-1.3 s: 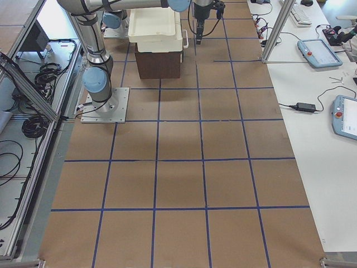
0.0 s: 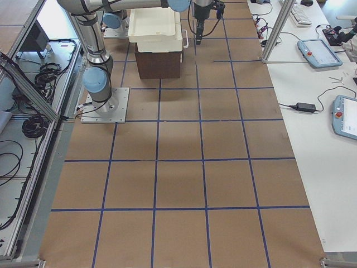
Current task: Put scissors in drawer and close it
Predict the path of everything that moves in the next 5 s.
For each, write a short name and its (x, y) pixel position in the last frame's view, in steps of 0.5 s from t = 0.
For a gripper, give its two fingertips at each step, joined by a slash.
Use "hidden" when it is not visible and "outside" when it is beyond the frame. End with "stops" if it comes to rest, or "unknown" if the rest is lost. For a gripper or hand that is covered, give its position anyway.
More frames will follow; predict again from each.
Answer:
robot's left gripper: (198, 5)/(198, 11) outside/(198, 4) outside/(196, 3) outside/(195, 3) outside outside stops

